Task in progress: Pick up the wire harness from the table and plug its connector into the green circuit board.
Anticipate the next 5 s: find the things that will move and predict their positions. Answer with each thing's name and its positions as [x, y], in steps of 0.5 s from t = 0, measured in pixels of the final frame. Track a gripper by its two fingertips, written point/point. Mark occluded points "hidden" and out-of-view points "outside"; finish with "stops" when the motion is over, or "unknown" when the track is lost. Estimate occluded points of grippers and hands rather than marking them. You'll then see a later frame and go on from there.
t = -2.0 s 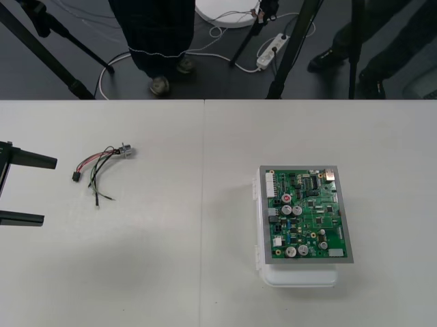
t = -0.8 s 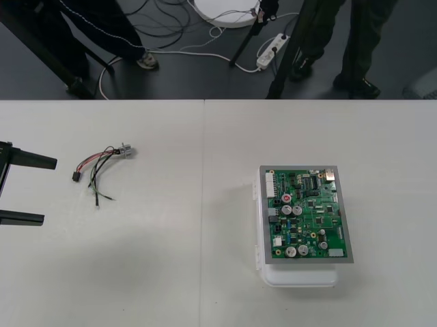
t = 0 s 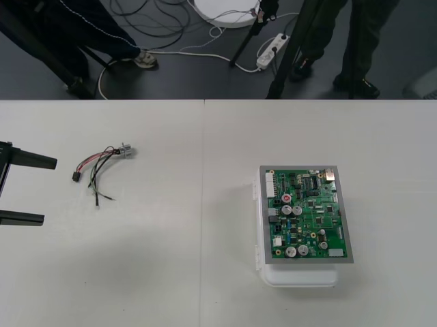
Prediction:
robot's left gripper: [39, 219]/[52, 170] [39, 219]/[52, 170] [46, 220]/[57, 173] [48, 193]/[57, 146] [84, 182]/[101, 140] [97, 164]/[123, 133] [100, 145]/[130, 130] [102, 127]/[129, 127] [110, 125]/[132, 139] [113, 123]/[129, 146] [120, 126]/[133, 152]
robot's right gripper: outside outside outside outside outside outside outside/[434, 170] [422, 226]/[415, 171] [396, 231]/[391, 181] [392, 232]/[387, 181] [392, 227]/[387, 174]

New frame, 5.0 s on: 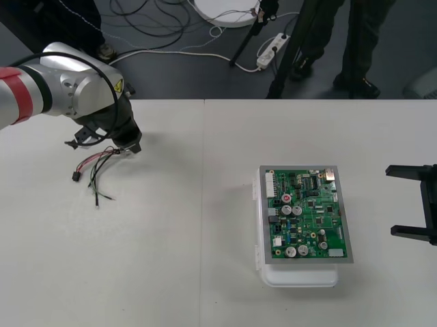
robot's left gripper: [120, 126]/[133, 152] [116, 128]/[130, 154] [115, 134]/[128, 160] [116, 140]/[129, 165] [114, 143]/[127, 168] [115, 142]/[128, 166] [115, 142]/[128, 166] [115, 143]/[127, 165] [116, 148]/[121, 158] [114, 147]/[119, 156] [121, 153]/[126, 162]
robot's right gripper: [392, 227]/[387, 174] [388, 219]/[385, 168] [385, 230]/[383, 175] [388, 242]/[384, 186] [395, 242]/[383, 186] [386, 242]/[377, 186] [387, 241]/[378, 185] [387, 238]/[380, 183] stops

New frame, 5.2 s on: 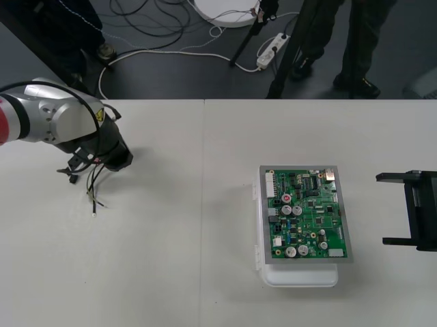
wire harness: [96, 174] [101, 180] [109, 184] [123, 183] [117, 184] [113, 189] [123, 187] [146, 174] [165, 169] [189, 180] [220, 193]
robot's left gripper: [117, 157]/[122, 166] [111, 165]/[116, 175] [115, 161]/[124, 167] [120, 159]/[130, 160] [101, 160]/[112, 156] [90, 165]/[100, 157] [91, 172]/[99, 159] [121, 169]/[123, 153] [137, 185]/[137, 167] [151, 199]/[149, 182] [193, 223]/[191, 206]

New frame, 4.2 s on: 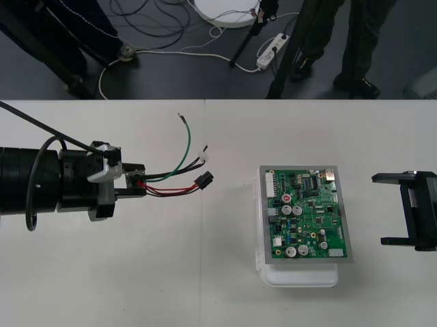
wire harness: [170, 172] [201, 185] [232, 198] [256, 216] [265, 228] [267, 223] [267, 220] stops
robot's left gripper: [141, 193]/[140, 175] [163, 204]/[161, 187] [208, 232]/[207, 215] [228, 268]/[228, 250] [245, 294]/[245, 277] [250, 291]/[251, 277] [250, 293]/[252, 278] stops
robot's right gripper: [383, 237]/[375, 182] [383, 237]/[375, 182] [383, 236]/[375, 181] [384, 236]/[374, 182] [383, 222]/[373, 168] [391, 208]/[383, 154] [396, 191]/[378, 137] [372, 195]/[344, 143] [341, 191]/[311, 135] [331, 191]/[292, 136] [331, 196]/[284, 136]

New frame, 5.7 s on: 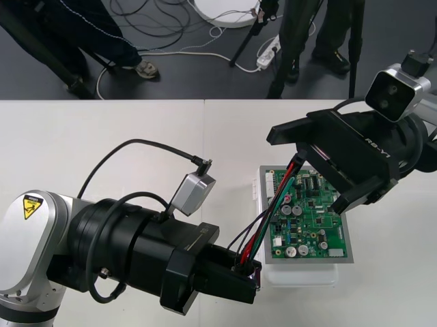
wire harness: [266, 218] [267, 218] [268, 217] [269, 217] [270, 217] [273, 215] [286, 210] [318, 192] [338, 180] [357, 168] [333, 164]
robot's left gripper: [249, 295]/[252, 280] [249, 295]/[252, 280] [249, 295]/[252, 280] [249, 295]/[252, 280] [248, 297]/[253, 278] [245, 313]/[255, 268] [245, 312]/[255, 264] [228, 275]/[236, 232] [222, 236]/[223, 192] [213, 205]/[216, 159] [221, 191]/[225, 132]
robot's right gripper: [334, 200]/[274, 141] [341, 203]/[275, 140] [333, 196]/[281, 147] [310, 175]/[302, 167] [311, 175]/[303, 168] [312, 175]/[304, 167] [331, 171]/[323, 163] [391, 169]/[383, 160] [433, 159]/[426, 151] [411, 147]/[406, 140] [374, 128]/[374, 121]

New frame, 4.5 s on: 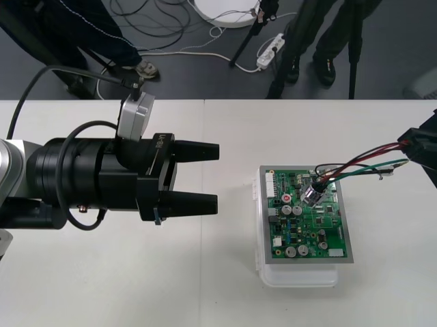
wire harness: [357, 168] [333, 164] [309, 161] [287, 169] [271, 176] [257, 169] [246, 167] [241, 168] [237, 168] stops
robot's left gripper: [213, 205]/[216, 159] [221, 191]/[225, 132] [228, 186]/[235, 124] [237, 186]/[244, 123] [238, 183]/[245, 120] [243, 192]/[251, 129] [244, 192]/[252, 128] [244, 192]/[252, 127] [245, 184]/[251, 133] [248, 160]/[249, 158] [249, 160]/[249, 158]
robot's right gripper: [411, 147]/[406, 140] [374, 128]/[374, 121] [343, 141]/[343, 132] [317, 161]/[318, 152] [293, 169]/[295, 160] [275, 158]/[277, 149] [266, 159]/[268, 150] [255, 162]/[256, 153] [255, 162]/[256, 153] [256, 156]/[257, 147] [256, 156]/[257, 147]

